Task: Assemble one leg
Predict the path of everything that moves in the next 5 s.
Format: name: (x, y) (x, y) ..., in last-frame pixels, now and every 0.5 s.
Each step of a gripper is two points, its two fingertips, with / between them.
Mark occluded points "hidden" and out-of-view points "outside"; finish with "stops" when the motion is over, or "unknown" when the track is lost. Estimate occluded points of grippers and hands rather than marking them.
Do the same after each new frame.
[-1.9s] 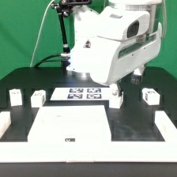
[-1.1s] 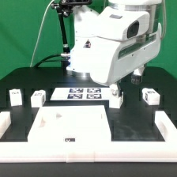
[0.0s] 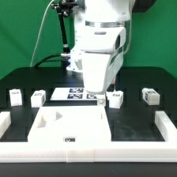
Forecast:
white square tabletop: (71, 124) (71, 124) (71, 124) (71, 124) (71, 124) (70, 125) (69, 126) (88, 125) (107, 125) (118, 126) (123, 126)
gripper: (103, 103)/(108, 92) (92, 107)/(90, 97) (85, 109)/(85, 98) (79, 118)/(79, 107) (79, 120)/(79, 110) (79, 115)/(79, 114) (79, 115)/(79, 114) (96, 115)/(96, 114) (117, 115)/(116, 113) (118, 115)/(118, 114) (127, 116)/(127, 115)

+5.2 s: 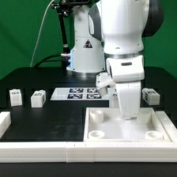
gripper: (127, 116)/(126, 115) (127, 121)/(125, 111) (127, 122)/(124, 110) (128, 106)/(127, 96) (126, 105)/(129, 95) (126, 100)/(142, 92) (137, 96)/(161, 92) (137, 94)/(160, 91) (142, 97)/(163, 95) (139, 97)/(160, 95) (141, 98)/(159, 96)

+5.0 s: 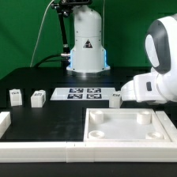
white table leg with tags: (151, 97) (150, 97) (146, 89) (146, 82) (148, 82) (148, 84) (148, 87) (150, 86) (156, 89) (156, 91) (162, 106)
gripper: (141, 98)/(159, 96) (146, 97)/(155, 96) (145, 93)/(154, 91) (143, 79)/(153, 78) (146, 83)/(156, 82) (143, 78)/(153, 76) (142, 80)/(153, 78) (144, 77)/(156, 75) (148, 80)/(162, 78) (148, 80)/(161, 78) (153, 95)/(167, 92)

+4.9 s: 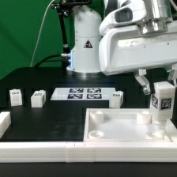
white table leg with tags: (162, 105) (159, 112) (157, 116) (157, 117) (157, 117) (157, 117) (157, 117) (157, 117) (158, 117) stops
gripper: (153, 90)/(167, 88) (150, 100)/(164, 97) (148, 106)/(162, 103) (147, 108)/(164, 105) (140, 109)/(171, 103) (140, 109)/(171, 103) (142, 109)/(172, 102) (140, 109)/(171, 101) (142, 106)/(175, 98) (150, 106)/(171, 101) (153, 105)/(168, 102)

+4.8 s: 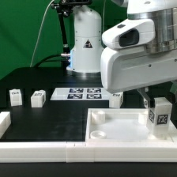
gripper: (153, 105)/(168, 102) (153, 104)/(169, 103) (151, 103)/(167, 105) (154, 102)/(165, 106) (150, 102)/(170, 108) (143, 105)/outside (141, 109)/(175, 106) (144, 110)/(172, 106) (150, 109)/(166, 107) (147, 108)/(162, 110) (151, 107)/(161, 111)

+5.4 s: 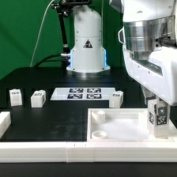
gripper: (152, 106)/(159, 112) (146, 105)/(173, 114) (145, 109)/outside (142, 113)/(175, 108) (149, 112)/(168, 110) (149, 112)/(165, 111) (148, 111)/(162, 113) (150, 109)/(159, 114) (148, 108)/(163, 115) (143, 106)/(175, 111) (141, 108)/(175, 108)

